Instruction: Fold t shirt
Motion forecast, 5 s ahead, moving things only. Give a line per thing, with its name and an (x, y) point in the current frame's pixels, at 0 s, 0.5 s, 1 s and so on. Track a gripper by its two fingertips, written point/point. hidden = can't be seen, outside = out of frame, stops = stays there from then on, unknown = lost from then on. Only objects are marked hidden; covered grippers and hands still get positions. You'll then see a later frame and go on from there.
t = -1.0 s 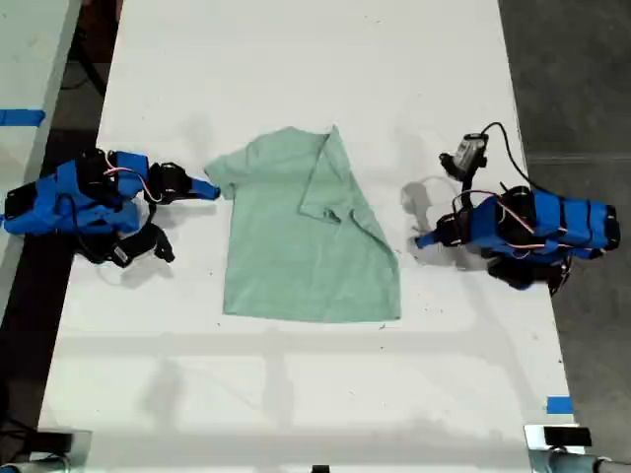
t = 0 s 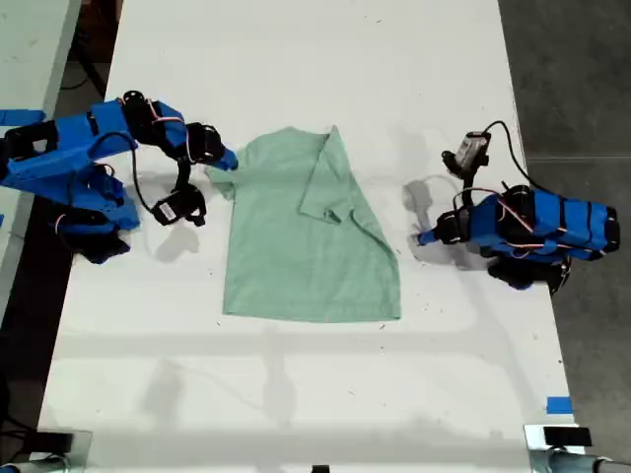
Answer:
robot's left gripper: (237, 154)/(241, 154) (214, 150)/(232, 146) (210, 165)/(211, 164) (243, 139)/(243, 138) (288, 184)/(298, 183) (254, 137)/(258, 136) (222, 192)/(222, 192) (219, 198)/(219, 198) stops

